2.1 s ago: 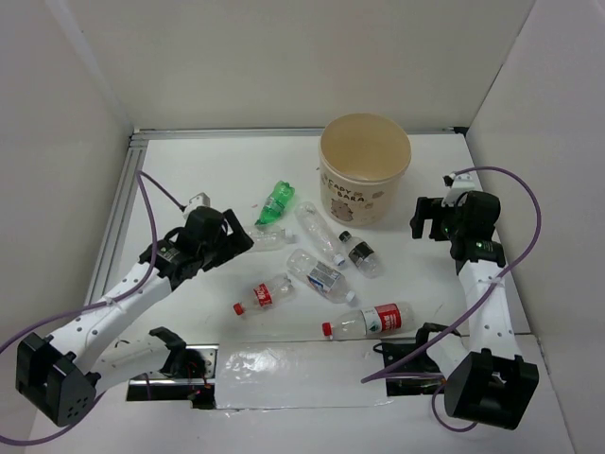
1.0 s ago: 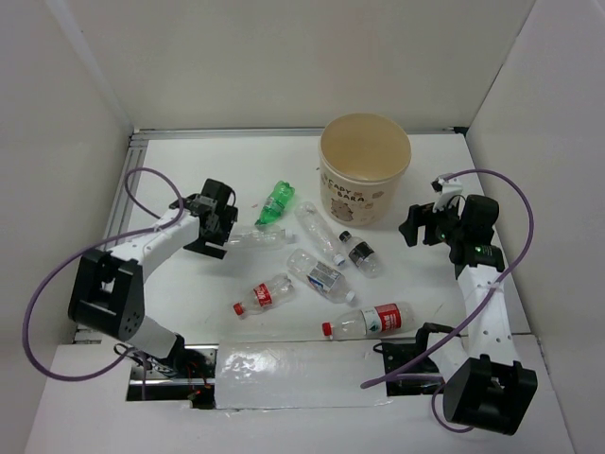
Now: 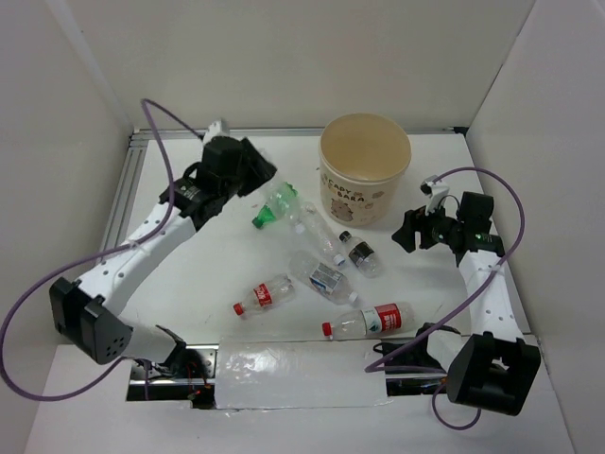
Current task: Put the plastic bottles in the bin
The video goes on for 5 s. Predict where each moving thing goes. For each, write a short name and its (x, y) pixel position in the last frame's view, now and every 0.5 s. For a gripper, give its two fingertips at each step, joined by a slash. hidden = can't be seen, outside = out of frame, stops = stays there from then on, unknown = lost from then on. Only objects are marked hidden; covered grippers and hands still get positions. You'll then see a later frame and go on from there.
clear unlabelled bottle: (281, 197) (352, 135) hidden (364, 167) (364, 164) hidden hidden (364, 164) (364, 164) (365, 161) (371, 151)
small bottle with black cap and label: (360, 253) (360, 253) (360, 253) (360, 253) (346, 236) (356, 146) (357, 165) (347, 165) (347, 165) hidden hidden
small bottle with red cap and label: (264, 295) (264, 295) (264, 295) (264, 295) (264, 295) (270, 307) (267, 308) (269, 300) (318, 182) (354, 133) (361, 120)
beige bin: (364, 169) (364, 169) (364, 169) (363, 168) (361, 162) (361, 162) (361, 162) (361, 162) (361, 162) (363, 159) (369, 148)
robot's left gripper: (257, 178)/(274, 167) (331, 104)/(352, 100) (320, 130)/(355, 132) (259, 221)/(292, 230) (263, 273)/(293, 288) (258, 287)/(286, 301) (249, 292)/(276, 303) (264, 294)/(272, 297) (318, 182)/(330, 186) (349, 120)/(360, 120) (352, 121)/(366, 118)
robot's right gripper: (393, 236)/(412, 226) (387, 237)/(406, 228) (349, 249)/(369, 238) (346, 265)/(366, 256) (337, 249)/(346, 239) (347, 148)/(360, 136) (369, 150)/(397, 138) (375, 210)/(395, 181) (379, 250)/(379, 249) (376, 292)/(369, 260) (373, 322)/(354, 295)

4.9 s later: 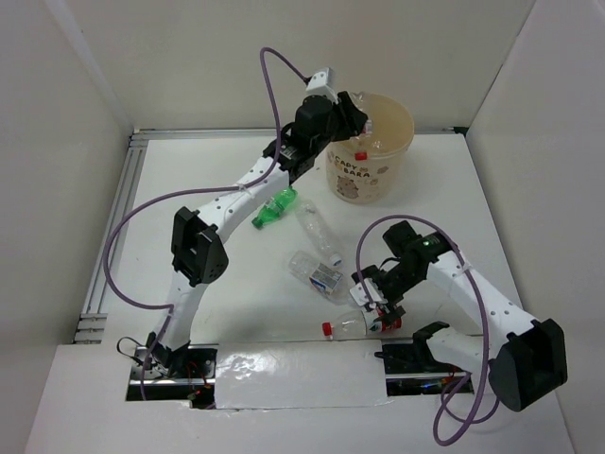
small bottle with red cap and label: (361, 125) (360, 101) (357, 148) (353, 148) (352, 148) (352, 148) (352, 148) (352, 148) (352, 148) hidden hidden
large bottle with red cap and label: (370, 321) (370, 321) (369, 320) (368, 313) (360, 231) (365, 122) (363, 133) (372, 142) stops
clear bottle with blue label: (321, 277) (321, 277) (321, 277) (321, 277) (321, 277) (321, 277) (322, 277) (331, 276) (331, 263) (349, 182) (356, 133)
robot's left gripper: (350, 119)/(366, 116) (351, 99)/(363, 91) (343, 118)/(367, 105) (289, 194)/(320, 194) (264, 263)/(293, 254) (281, 291)/(303, 270) (300, 292)/(319, 269) (325, 283)/(341, 266) (321, 260)/(344, 252) (341, 103)/(361, 92) (337, 123)/(366, 120)
robot's right gripper: (373, 320)/(355, 293) (375, 331)/(356, 304) (374, 336)/(355, 308) (369, 325)/(363, 315) (350, 241)/(350, 221) (354, 120)/(365, 105) (357, 113)/(379, 91) (377, 205)/(392, 174) (393, 232)/(393, 231) (382, 259)/(396, 234) (353, 252)/(366, 230)

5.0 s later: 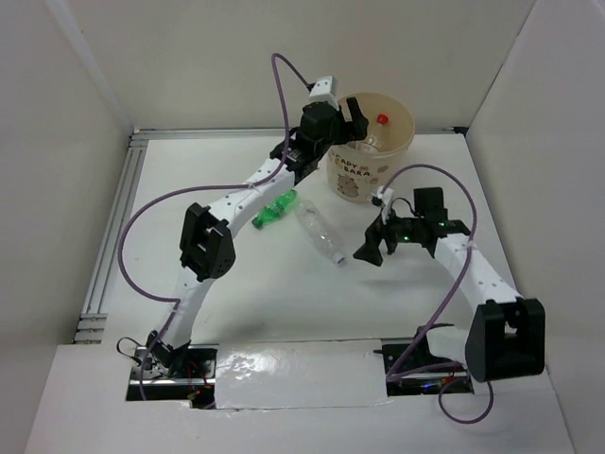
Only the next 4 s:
slim clear bottle with white cap: (320, 233) (320, 233) (318, 206) (330, 163) (357, 143) (368, 136) (369, 137) (369, 137) hidden
green bottle: (275, 204) (275, 204) (275, 204) (275, 204) (275, 204) (278, 205) (319, 154) (374, 111) (382, 141)
robot's left gripper: (337, 123)/(366, 120) (233, 160)/(267, 157) (220, 226)/(251, 225) (255, 200)/(283, 207) (260, 199)/(286, 208) (271, 202)/(286, 208) (301, 162)/(318, 170) (369, 116)/(386, 122) (360, 130)/(388, 138)
robot's right gripper: (353, 252)/(366, 230) (304, 227)/(325, 214) (305, 229)/(315, 219) (338, 98)/(352, 84) (358, 112)/(384, 102) (402, 129)/(430, 113) (406, 220)/(406, 220) (402, 238)/(404, 236) (396, 247)/(418, 228)

